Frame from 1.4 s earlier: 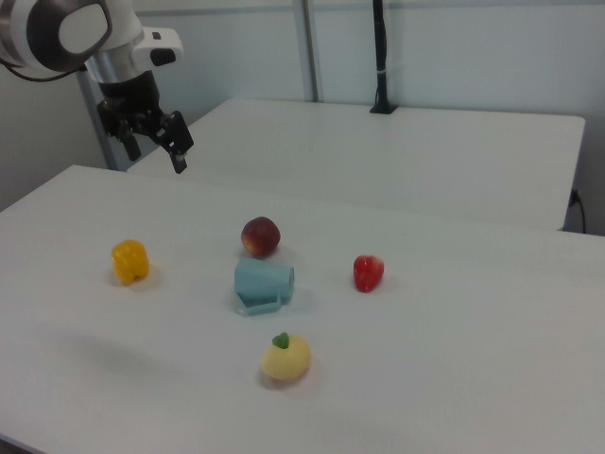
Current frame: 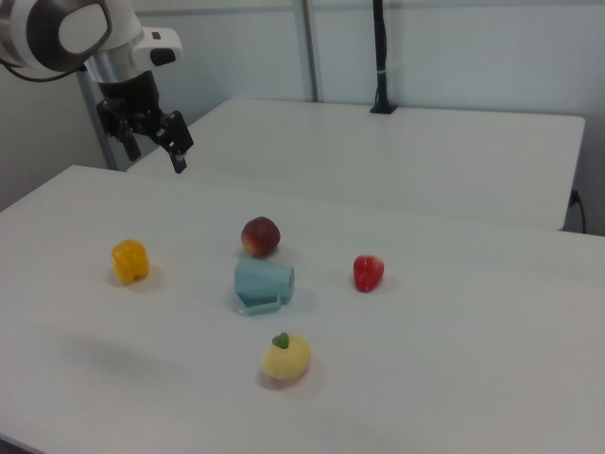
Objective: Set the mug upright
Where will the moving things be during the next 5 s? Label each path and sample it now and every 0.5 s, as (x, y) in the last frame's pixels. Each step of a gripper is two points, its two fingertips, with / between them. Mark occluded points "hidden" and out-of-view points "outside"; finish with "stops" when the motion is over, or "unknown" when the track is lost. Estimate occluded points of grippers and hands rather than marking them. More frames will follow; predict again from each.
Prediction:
light blue mug: (264, 285) (264, 285) (264, 285) (264, 285) (264, 285) (264, 285) (264, 285) (266, 284) (268, 282) (270, 281) (229, 271)
gripper: (181, 169)/(139, 159) (181, 171)/(139, 160) (178, 175)/(136, 164) (191, 186)/(154, 184) (221, 202)/(187, 208) (236, 232)/(208, 243) (255, 256)/(230, 273) (276, 267)/(254, 287) (293, 280)/(282, 291) (289, 272)/(286, 275) (268, 269)/(265, 271)

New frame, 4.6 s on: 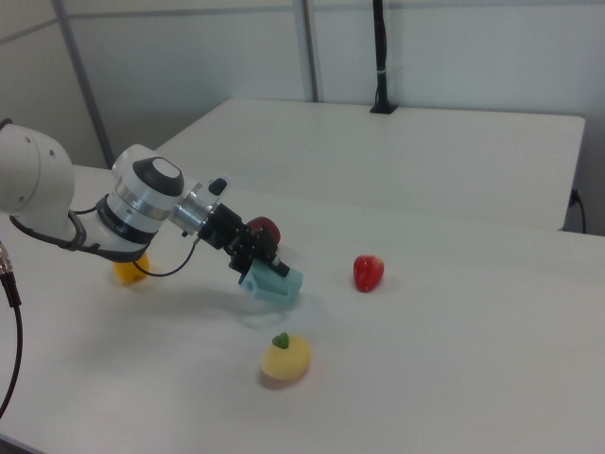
light blue mug: (270, 281) (218, 268) (169, 258) (176, 284) (183, 299) (190, 303) (196, 303) (198, 302) (199, 300) stops
gripper: (286, 274)/(284, 276) (259, 266)/(255, 267) (189, 264)/(184, 263) (180, 300)/(176, 299) (203, 314)/(198, 313) (207, 319)/(203, 317) (214, 317)/(209, 315) (227, 310)/(201, 297) (211, 227)/(176, 209) (156, 176)/(123, 156) (155, 164)/(115, 147)

